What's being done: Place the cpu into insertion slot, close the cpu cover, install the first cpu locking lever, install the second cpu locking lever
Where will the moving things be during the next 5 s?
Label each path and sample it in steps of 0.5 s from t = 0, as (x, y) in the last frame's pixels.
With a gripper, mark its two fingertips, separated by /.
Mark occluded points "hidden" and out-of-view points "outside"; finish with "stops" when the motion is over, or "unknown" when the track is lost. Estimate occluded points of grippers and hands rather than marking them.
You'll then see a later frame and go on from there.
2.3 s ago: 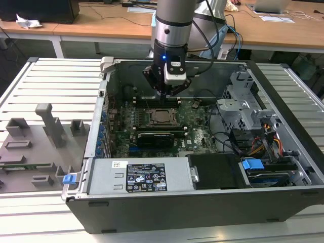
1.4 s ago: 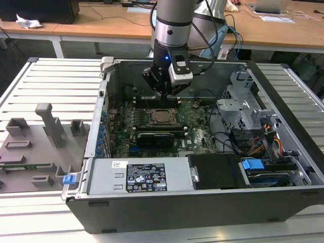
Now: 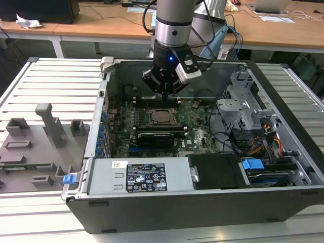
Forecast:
gripper: (164, 104)/(164, 104) (164, 104)/(163, 104) (159, 104)/(159, 104) (154, 104)/(154, 104) (151, 103)/(151, 103) (148, 103)/(148, 103) (147, 103)/(146, 103) (144, 103)/(144, 103) (142, 103)/(142, 103) (141, 102)/(141, 102) (140, 101)/(140, 101)

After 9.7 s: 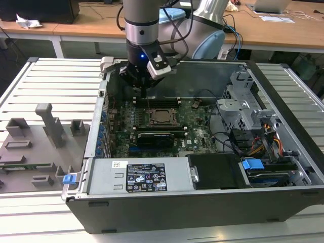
metal CPU locking lever: (148, 103) (149, 103) (149, 103) (149, 103) (150, 103) (150, 103) (152, 103) (154, 103) (156, 103) stops

